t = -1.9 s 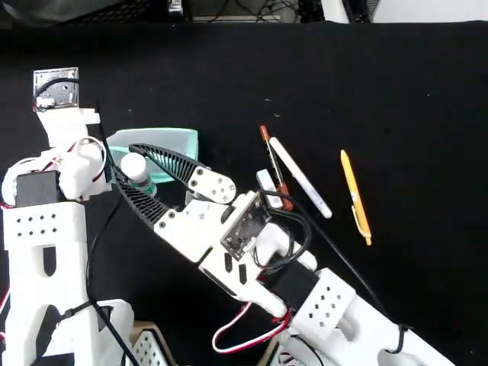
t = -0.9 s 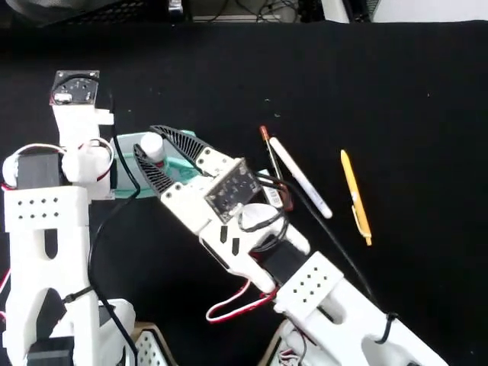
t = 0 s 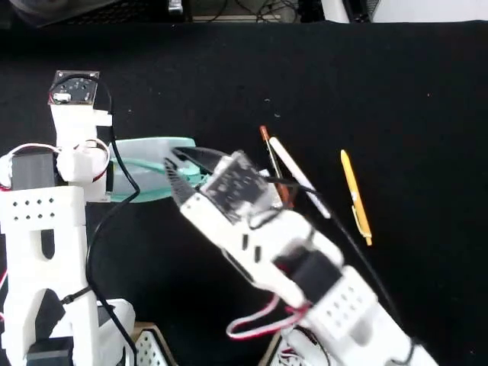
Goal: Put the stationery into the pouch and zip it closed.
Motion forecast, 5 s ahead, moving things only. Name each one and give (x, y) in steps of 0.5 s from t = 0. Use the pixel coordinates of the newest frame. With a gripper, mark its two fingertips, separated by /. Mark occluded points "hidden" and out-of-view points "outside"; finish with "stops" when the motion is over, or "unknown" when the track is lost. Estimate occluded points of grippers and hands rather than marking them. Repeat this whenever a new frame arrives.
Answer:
mint green mesh pouch: (152, 169) (147, 184) (150, 188) (151, 180) (151, 181) (149, 180) stops
white eraser: (269, 191) (269, 191) (269, 191) (269, 191) (269, 191) (269, 191) (269, 191) (268, 205) (265, 216) (263, 207) (231, 175)
left gripper: (111, 177)/(111, 169) (100, 177)/(101, 169) (104, 182)/(105, 175) (104, 175)/(104, 168) (103, 178)/(104, 170) (99, 177)/(100, 170) (96, 177)/(96, 169) stops
right gripper: (165, 159)/(173, 149) (224, 169)/(250, 146) (218, 195)/(247, 165) (197, 196)/(235, 168) (294, 174)/(326, 165) (277, 181)/(306, 172) (261, 189)/(285, 180) (257, 197)/(276, 190) (252, 208)/(268, 202) (250, 200)/(265, 193) (214, 171)/(231, 160)

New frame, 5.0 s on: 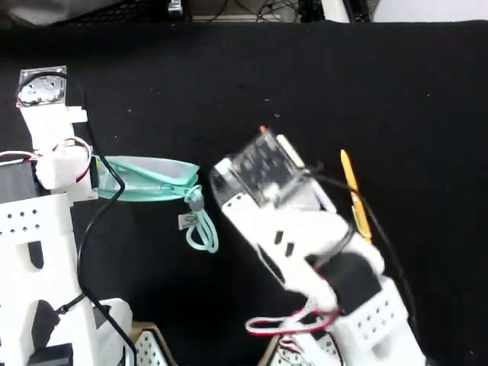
white eraser: (231, 175) (189, 181) (146, 187) (136, 170) (138, 174) (133, 176) (127, 177) stops
right gripper: (214, 171)/(231, 160) (173, 180)/(189, 165) (131, 189)/(146, 169) (118, 169)/(130, 150) (120, 173)/(132, 155) (175, 163)/(193, 144) (244, 148)/(269, 130) (260, 145)/(283, 130) (262, 145)/(282, 134) (265, 145)/(281, 139) (269, 155)/(281, 151)

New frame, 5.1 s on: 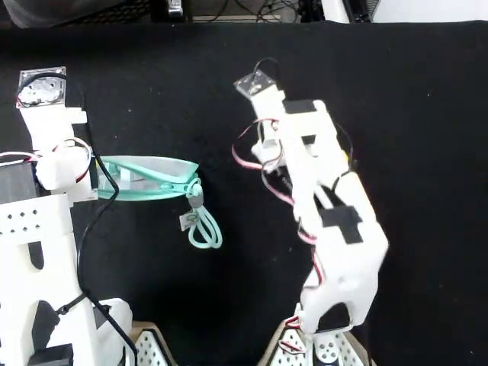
red pen: hidden hidden hidden (271, 176) (247, 200) (168, 223) (137, 202) (132, 188) (149, 186) (156, 180) (156, 180)
right gripper: (270, 158)/(281, 153) (270, 162)/(281, 157) (270, 166)/(281, 160) (266, 174)/(277, 166) (242, 195)/(256, 181) (163, 234)/(174, 215) (123, 220)/(133, 198) (113, 198)/(121, 180) (182, 174)/(203, 163) (279, 127)/(324, 126) (294, 156)/(324, 147)

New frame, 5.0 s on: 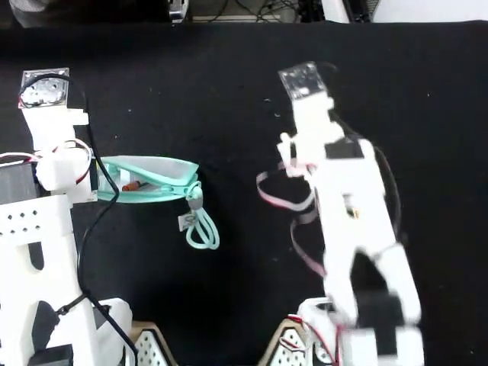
red pen: (156, 180) (156, 180) (156, 180) (156, 180) (156, 180) (156, 180) (156, 180) (155, 181) (148, 179) (141, 177) (142, 178)
white pen: (308, 174) hidden hidden (303, 160) (273, 154) (246, 173) (184, 198) (140, 201) hidden hidden hidden
right gripper: (294, 156)/(324, 147) (287, 156)/(309, 145) (289, 148)/(304, 140) (280, 139)/(292, 131) (251, 140)/(267, 129) (234, 168)/(250, 152) (174, 206)/(185, 186) (121, 216)/(129, 196) (159, 187)/(180, 160) (241, 159)/(275, 131) (335, 163)/(362, 156)

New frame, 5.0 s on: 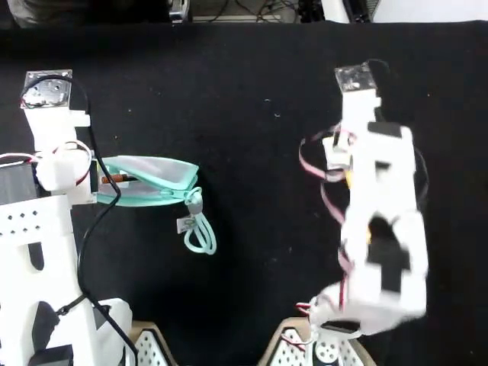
yellow pen: (356, 197) (356, 197) (357, 197) (358, 197) (358, 197) hidden (361, 191) (361, 191) (349, 187) (336, 184) (311, 173)
right gripper: (335, 163)/(362, 156) (339, 165)/(358, 159) (345, 166)/(360, 160) (348, 166)/(360, 160) (351, 164)/(362, 159) (356, 162)/(367, 157) (354, 158)/(365, 153) (354, 159)/(364, 154) (341, 161)/(352, 156) (328, 164)/(339, 158) (304, 164)/(315, 159)

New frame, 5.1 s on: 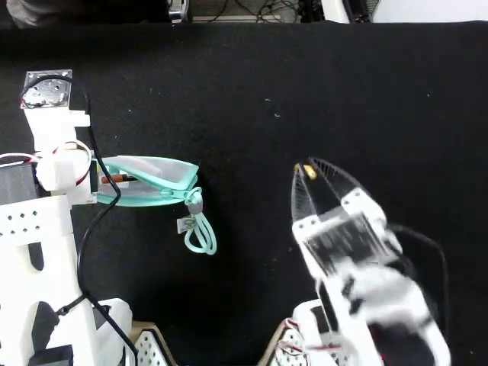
yellow pen: (305, 170) (297, 217) (255, 159) (191, 155) (167, 155) (154, 160) (145, 176) (152, 184) stops
left gripper: (95, 179)/(95, 172) (95, 179)/(95, 172) (95, 179)/(95, 172) (103, 182)/(104, 174) (110, 183)/(111, 175) stops
right gripper: (298, 164)/(310, 159) (310, 201)/(322, 192) (269, 106)/(283, 97) (182, 98)/(194, 89) (156, 103)/(166, 94) (150, 119)/(160, 111) (152, 167)/(166, 141) (178, 216)/(199, 166) (205, 234)/(224, 190) (202, 227)/(217, 195) (200, 220)/(211, 201)

